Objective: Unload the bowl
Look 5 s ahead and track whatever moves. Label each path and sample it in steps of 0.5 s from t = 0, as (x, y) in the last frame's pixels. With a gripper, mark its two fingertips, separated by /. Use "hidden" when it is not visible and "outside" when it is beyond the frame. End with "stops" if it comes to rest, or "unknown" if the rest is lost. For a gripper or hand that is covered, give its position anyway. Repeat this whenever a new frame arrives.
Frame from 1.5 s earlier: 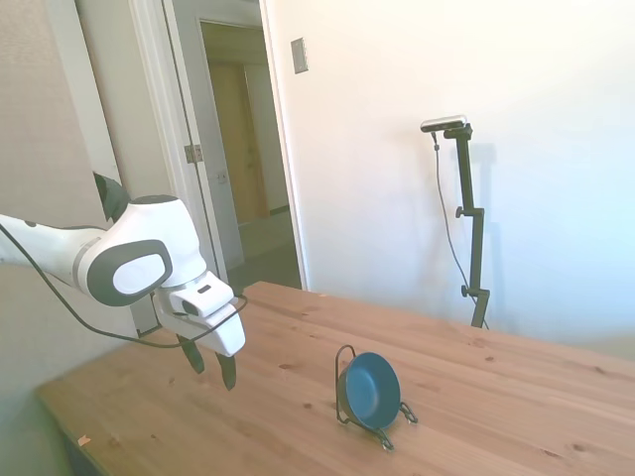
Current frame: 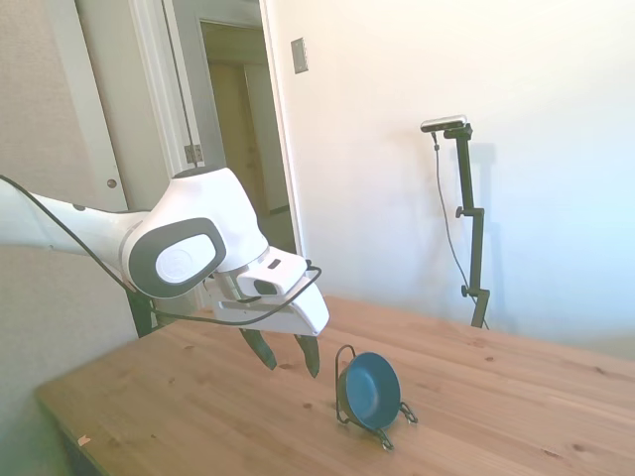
blue bowl: (369, 391) (369, 391) (369, 391) (369, 391) (369, 391) (369, 391) (369, 391) (369, 391) (371, 393) (386, 381) (375, 362)
gripper: (314, 371)/(275, 364) (334, 377)/(289, 369) (348, 377)/(299, 368) (362, 380)/(313, 375) (363, 389)/(313, 383) (372, 390)/(324, 384) (367, 383)/(320, 377) (362, 385)/(327, 380) (357, 385)/(340, 381) (354, 376)/(354, 376) (339, 348)/(339, 348)

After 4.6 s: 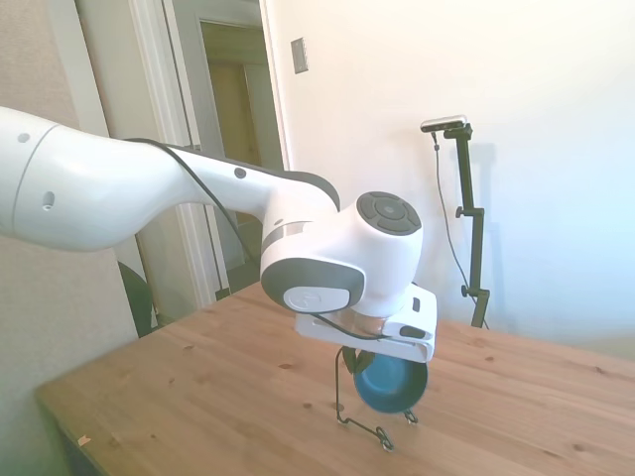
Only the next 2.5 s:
blue bowl: (390, 378) (364, 362) (312, 372) (280, 409) (290, 418) (289, 419)
gripper: (355, 370)/(355, 370) (326, 348)/(326, 348) (256, 361)/(256, 361) (247, 397)/(247, 397) (258, 404)/(258, 404) (266, 407)/(250, 404)

